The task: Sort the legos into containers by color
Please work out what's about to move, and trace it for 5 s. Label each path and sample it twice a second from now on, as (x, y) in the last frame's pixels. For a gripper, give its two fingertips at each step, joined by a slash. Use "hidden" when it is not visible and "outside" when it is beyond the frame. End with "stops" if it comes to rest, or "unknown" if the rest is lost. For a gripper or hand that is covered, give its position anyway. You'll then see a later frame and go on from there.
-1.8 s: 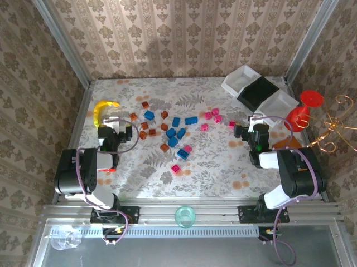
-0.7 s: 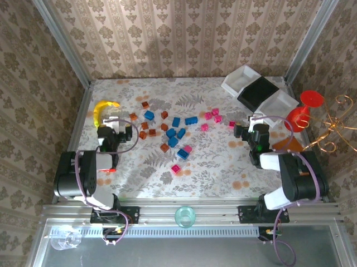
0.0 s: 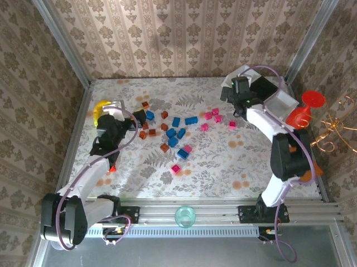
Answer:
white and black three-compartment bin: (259, 95) (259, 95) (259, 95) (239, 93) (220, 93) (214, 93) stops
robot's left gripper: (122, 110)/(141, 109) (132, 113)/(150, 113) (131, 113)/(150, 113) (131, 120)/(149, 119) (134, 123)/(152, 122) (130, 125)/(146, 121) (146, 125)/(162, 125) (149, 124)/(166, 125) (149, 124)/(166, 123) (153, 123)/(169, 123) (153, 122)/(170, 123)
robot's right gripper: (228, 91)/(247, 95) (236, 82)/(251, 88) (241, 86)/(250, 90) (228, 93)/(233, 94) (200, 99)/(207, 98) (205, 101)/(221, 99) (227, 124)/(242, 125) (227, 124)/(236, 125) (228, 110)/(234, 111) (231, 77)/(237, 79) (225, 89)/(237, 92)

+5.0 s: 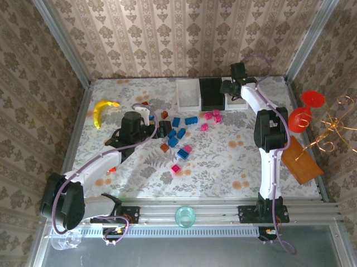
robot's left gripper: (153, 122)/(170, 123) (154, 122)/(170, 123) (154, 128)/(170, 128) (167, 122)/(181, 128) (166, 120)/(181, 126) stops
robot's right gripper: (225, 89)/(237, 92) (215, 93)/(225, 95) (212, 101)/(226, 102) (210, 123)/(226, 118) (213, 121)/(225, 117) (215, 125)/(221, 122) (213, 111)/(225, 108) (212, 119)/(221, 117) (213, 119)/(219, 118) (218, 90)/(224, 89) (225, 79)/(233, 79)

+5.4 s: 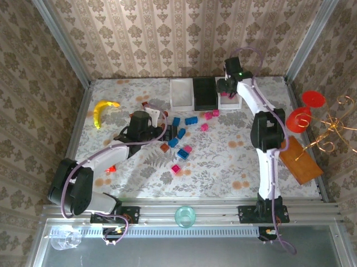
pink lego brick: (216, 113) hidden hidden (216, 113) (216, 113) hidden hidden hidden hidden hidden (226, 99)
robot's left gripper: (160, 125)/(176, 128) (157, 131)/(172, 134) (156, 130)/(172, 134) (159, 129)/(175, 133) (168, 124)/(184, 130) (168, 124)/(183, 130) (163, 126)/(179, 131) (163, 127)/(179, 131) (163, 127)/(179, 132) (164, 126)/(180, 131) (180, 122)/(193, 129)
robot's right gripper: (221, 88)/(232, 88) (199, 121)/(213, 118) (197, 128)/(205, 125) (202, 119)/(208, 117) (228, 84)/(234, 85) (225, 88)/(235, 90) (210, 110)/(222, 109) (211, 111)/(219, 111) (214, 112)/(222, 112) (218, 116)/(224, 116) (224, 90)/(230, 90)

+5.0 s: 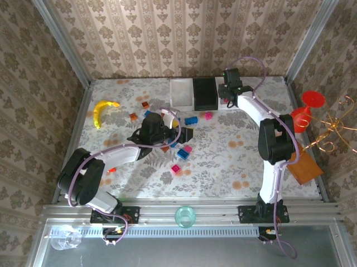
robot's left gripper: (180, 122)/(193, 129) (179, 120)/(193, 126) (150, 130)/(167, 132) (131, 139)/(146, 137) (135, 136)/(146, 135) (138, 133)/(146, 132) (139, 131)/(145, 130) (162, 101)/(168, 101) (174, 85)/(180, 86) (162, 93)/(173, 95) (124, 113)/(137, 110)
robot's right gripper: (224, 90)/(230, 91) (225, 86)/(234, 86) (207, 104)/(221, 102) (194, 112)/(209, 109) (193, 113)/(208, 110) (194, 114)/(208, 111) (197, 120)/(211, 117) (204, 117)/(219, 115) (204, 116)/(220, 114) (206, 117)/(221, 115) (199, 129)/(214, 126)

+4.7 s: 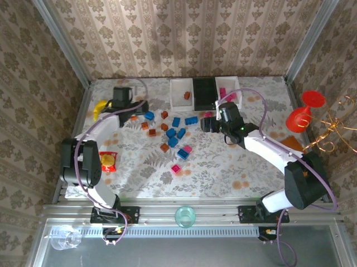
orange-brown lego brick: (133, 117) (133, 117) (133, 117) hidden hidden (182, 97) stops
robot's left gripper: (133, 106)/(146, 105) (126, 111)/(139, 108) (129, 117)/(138, 115) (135, 112)/(141, 111) (166, 90)/(172, 90) (171, 85)/(182, 87) (130, 97)/(144, 95) (140, 105)/(151, 104) (146, 104)/(153, 103) (152, 101)/(158, 101) (178, 82)/(183, 83)
robot's right gripper: (204, 122)/(219, 119) (195, 131)/(210, 126) (195, 131)/(210, 126) (198, 129)/(215, 126) (207, 128)/(224, 125) (207, 127)/(224, 125) (200, 129)/(217, 124) (196, 130)/(213, 125) (197, 130)/(213, 125) (200, 129)/(217, 124) (203, 127)/(221, 122)

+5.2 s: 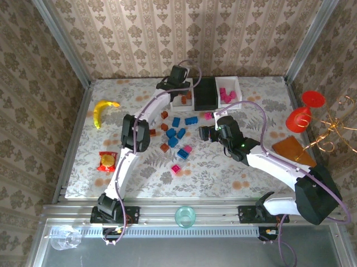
orange-brown lego brick: hidden (144, 126) (144, 126) hidden hidden hidden hidden (184, 92) stops
robot's left gripper: (178, 83)/(186, 85) (159, 96)/(172, 100) (137, 120)/(151, 119) (141, 124)/(149, 123) (147, 115)/(152, 115) (173, 86)/(178, 87) (176, 83)/(186, 85) (150, 100)/(165, 102) (144, 115)/(159, 116) (143, 115)/(158, 116) (153, 111)/(168, 114)
robot's right gripper: (203, 127)/(221, 122) (200, 129)/(218, 123) (195, 132)/(212, 125) (195, 132)/(212, 125) (194, 131)/(211, 124) (197, 115)/(218, 110) (198, 118)/(218, 113) (187, 124)/(205, 119) (185, 121)/(200, 118) (187, 120)/(197, 118) (198, 88)/(209, 88)

